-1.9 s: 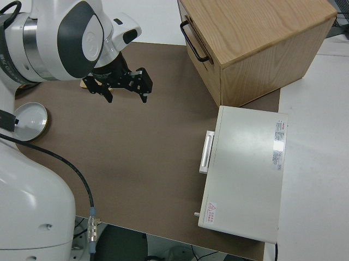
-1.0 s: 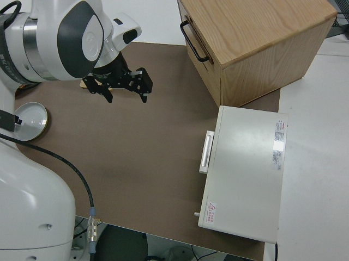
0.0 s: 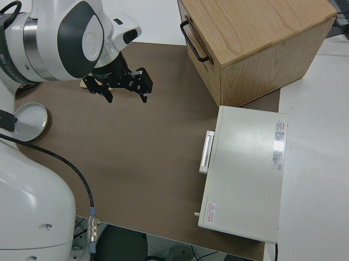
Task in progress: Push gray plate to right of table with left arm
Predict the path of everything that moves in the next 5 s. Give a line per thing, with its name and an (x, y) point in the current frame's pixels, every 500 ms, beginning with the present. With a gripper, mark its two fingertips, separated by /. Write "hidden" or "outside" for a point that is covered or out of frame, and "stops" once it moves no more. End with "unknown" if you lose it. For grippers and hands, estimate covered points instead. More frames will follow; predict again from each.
gray plate: (28, 122) (28, 122) (33, 123) (39, 124) (47, 125) (56, 128) (68, 131) (79, 135) (91, 138) (102, 142) (114, 146)
left gripper: (16, 120)/(15, 122) (16, 120)/(15, 122) (20, 121)/(19, 123) (26, 122)/(24, 124) (33, 124)/(32, 126) (42, 127)/(41, 129) (53, 131)/(51, 132) (64, 135)/(62, 136) (75, 139)/(73, 140) (86, 143)/(84, 144) (97, 147)/(96, 148)

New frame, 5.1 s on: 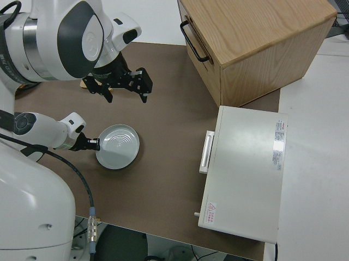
left gripper: (100, 148)/(99, 149) (104, 148)/(102, 149) (107, 148)/(105, 149) (104, 144)/(102, 143) (100, 140)/(99, 138) (89, 134)/(88, 130) (65, 124)/(62, 121) outside outside outside outside

